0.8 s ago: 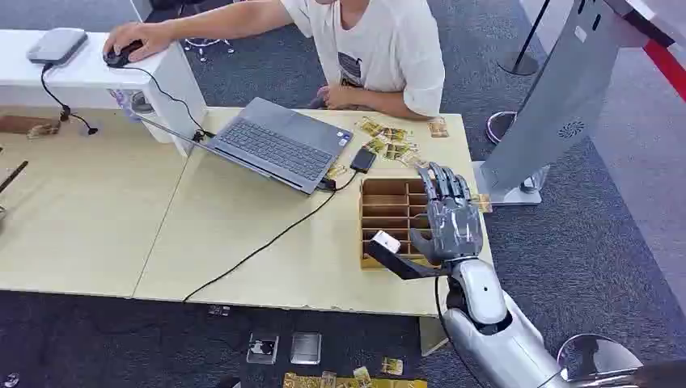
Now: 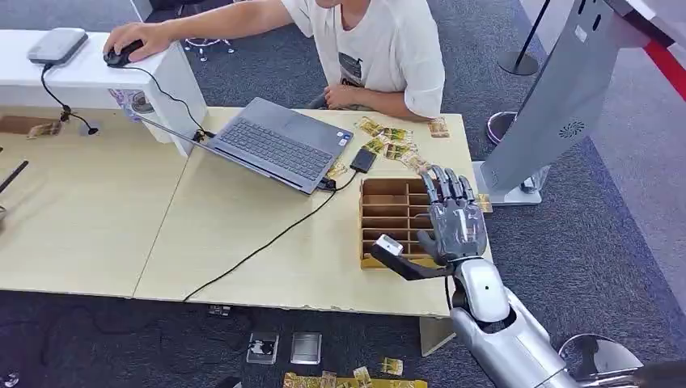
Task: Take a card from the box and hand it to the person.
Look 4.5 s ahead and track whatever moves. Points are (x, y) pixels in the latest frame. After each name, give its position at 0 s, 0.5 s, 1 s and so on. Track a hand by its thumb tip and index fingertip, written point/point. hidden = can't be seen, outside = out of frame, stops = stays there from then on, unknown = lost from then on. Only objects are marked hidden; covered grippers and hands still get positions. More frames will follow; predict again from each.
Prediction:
small yellow card: (426, 217) (426, 217) (426, 217) (426, 217) (426, 217) (426, 217) (426, 217) (426, 217) (439, 181) (439, 176)
five-fingered robot hand: (420, 233)/(423, 174) (421, 230)/(421, 175) (422, 228)/(419, 177) (423, 226)/(419, 179) (425, 224)/(419, 183) (429, 222)/(423, 192) (430, 221)/(423, 197) (429, 219)/(423, 201) (447, 191)/(444, 175) (451, 169)/(446, 153)
human hand on the right: (326, 90)/(328, 100) (326, 90)/(328, 100) (326, 90)/(328, 100) (326, 90)/(328, 100) (326, 90)/(328, 100) (326, 89)/(328, 100) (326, 89)/(328, 100) (325, 86)/(327, 96) (423, 132)/(436, 135) (432, 162)/(443, 163)

